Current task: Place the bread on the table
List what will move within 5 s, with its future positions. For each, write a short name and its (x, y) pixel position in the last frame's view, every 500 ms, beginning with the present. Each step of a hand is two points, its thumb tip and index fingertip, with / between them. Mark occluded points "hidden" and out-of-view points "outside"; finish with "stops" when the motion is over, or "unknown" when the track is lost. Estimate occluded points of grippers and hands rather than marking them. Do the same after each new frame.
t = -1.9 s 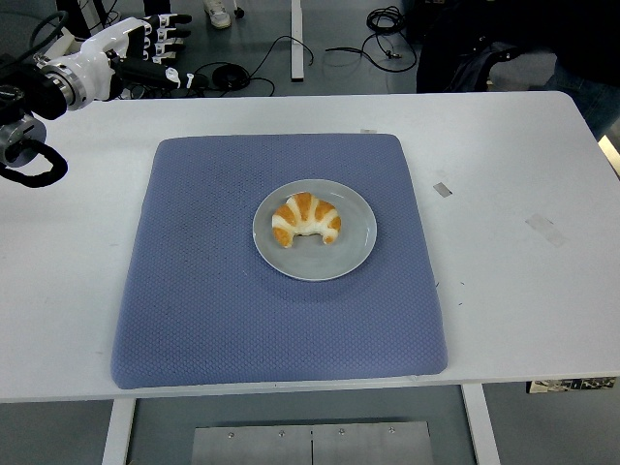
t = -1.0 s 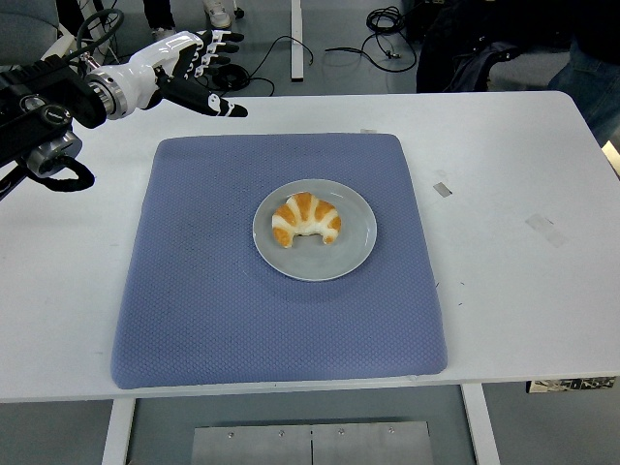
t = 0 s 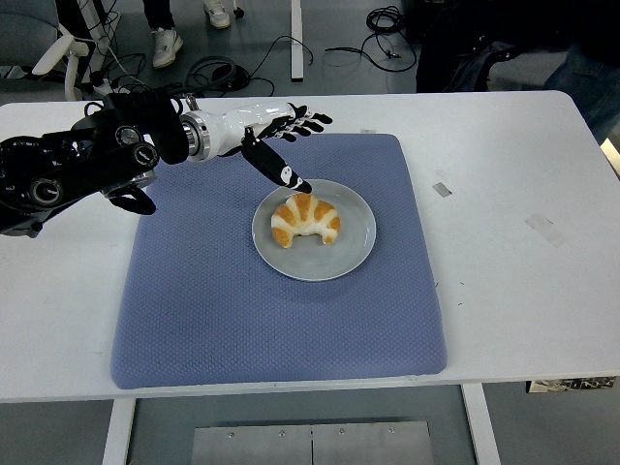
white and black robot hand: (312, 190)/(332, 121) (298, 211)/(323, 162) (301, 213)/(326, 166) (297, 226)/(326, 179) (303, 231)/(333, 182) (308, 236)/(338, 186) (310, 232)/(339, 181) (308, 234)/(338, 184) (305, 232)/(336, 183) (306, 231)/(335, 181) (309, 233)/(337, 187)

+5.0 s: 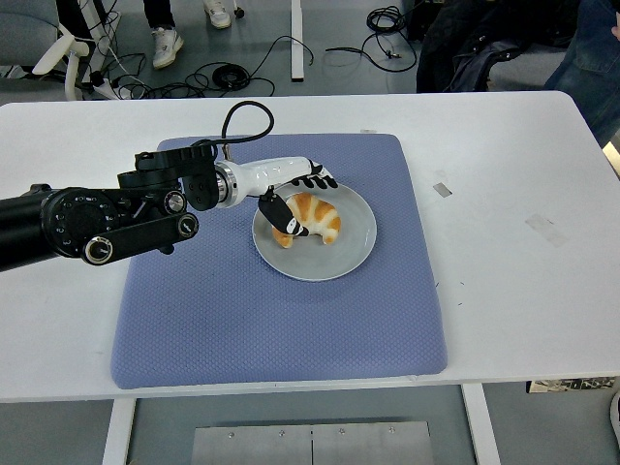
orange-striped croissant: (306, 218) (305, 222) (304, 223) (300, 225) (297, 223) (287, 202) (232, 182) (185, 184) (193, 181) stops
white and black robot hand: (309, 233)/(337, 187) (310, 229)/(333, 200) (309, 229)/(332, 201) (304, 228)/(324, 208) (303, 223)/(321, 207) (293, 201)/(308, 185) (238, 180)/(253, 162) (192, 181)/(205, 165) (198, 181)/(214, 156) (200, 177)/(217, 138) (204, 137)/(213, 86)

